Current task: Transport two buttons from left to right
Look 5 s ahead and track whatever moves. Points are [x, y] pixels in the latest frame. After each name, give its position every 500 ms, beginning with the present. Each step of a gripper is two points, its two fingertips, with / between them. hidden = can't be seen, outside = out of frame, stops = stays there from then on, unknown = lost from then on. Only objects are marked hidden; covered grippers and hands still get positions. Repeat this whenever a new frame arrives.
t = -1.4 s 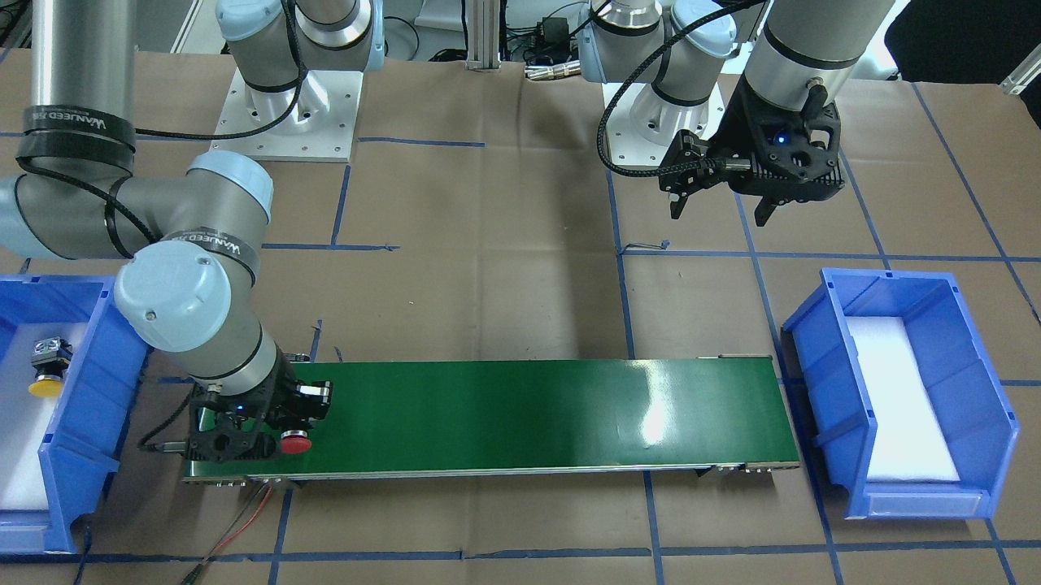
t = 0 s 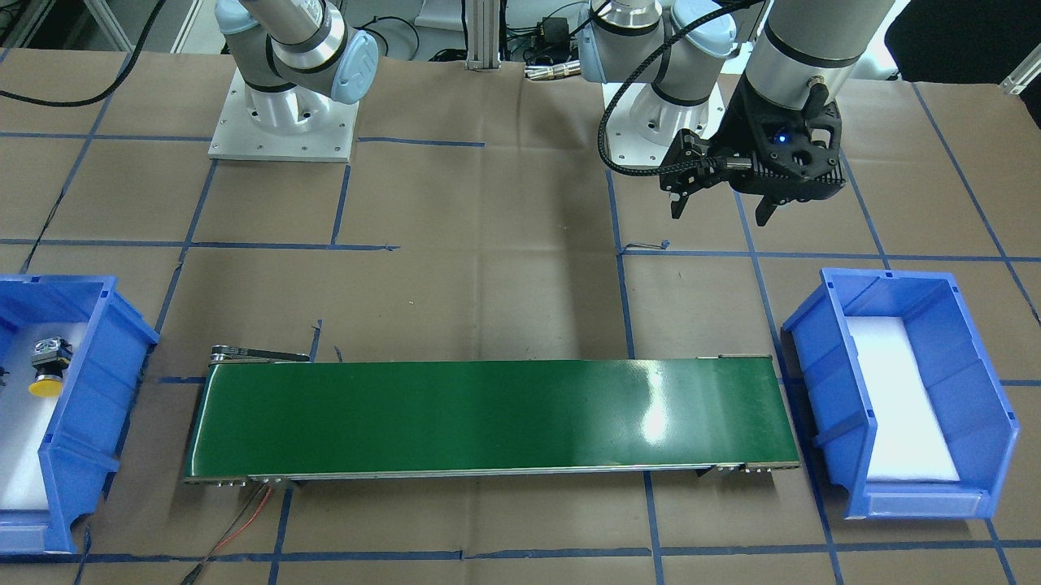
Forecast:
robot's right gripper: outside [9, 442]/outside [30, 449]/[1, 447] [34, 448]/[5, 447] [28, 461]/outside [5, 462]/outside outside [76, 334]/outside [278, 232]/[190, 231] [325, 178]/[246, 178] [320, 177]/[241, 177]

